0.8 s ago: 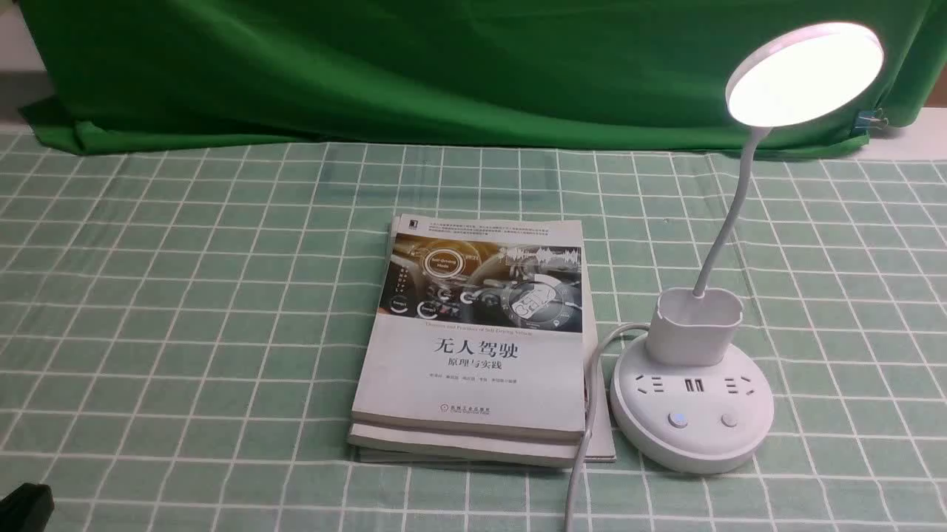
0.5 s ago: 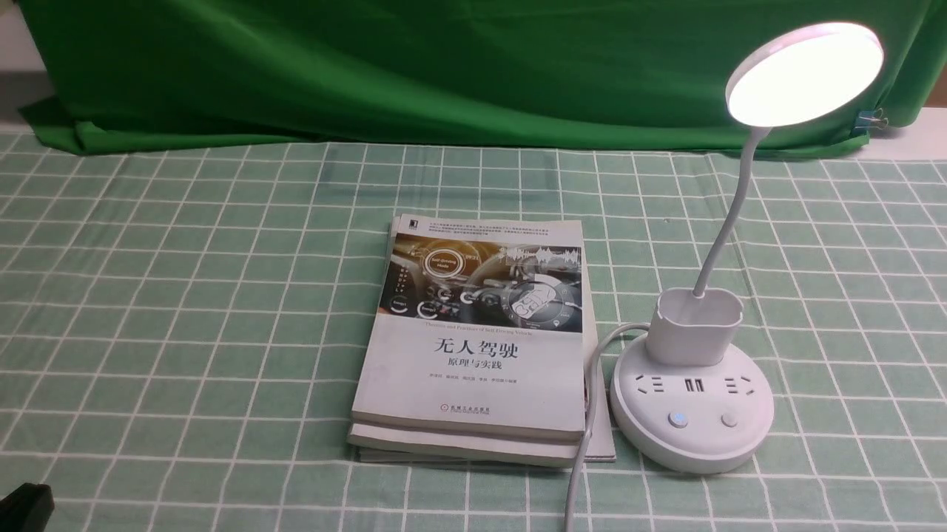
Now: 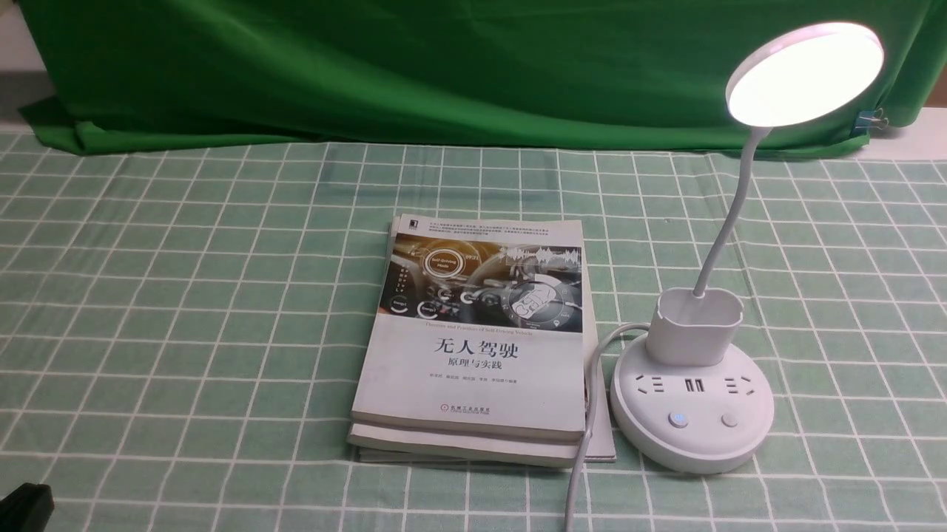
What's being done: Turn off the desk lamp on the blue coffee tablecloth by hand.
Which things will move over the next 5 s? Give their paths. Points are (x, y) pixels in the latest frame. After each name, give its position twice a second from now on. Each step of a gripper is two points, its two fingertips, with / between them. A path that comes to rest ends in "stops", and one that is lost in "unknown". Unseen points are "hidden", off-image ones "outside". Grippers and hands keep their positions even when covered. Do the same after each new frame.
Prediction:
robot's right gripper: outside outside (936, 445)/(941, 445) (779, 402)/(782, 401) (735, 415)/(738, 414) (730, 407)/(733, 406) (725, 416)/(728, 415) (732, 383)/(735, 383) (723, 415)/(727, 414) (754, 387)/(758, 386) (860, 442)/(868, 440)

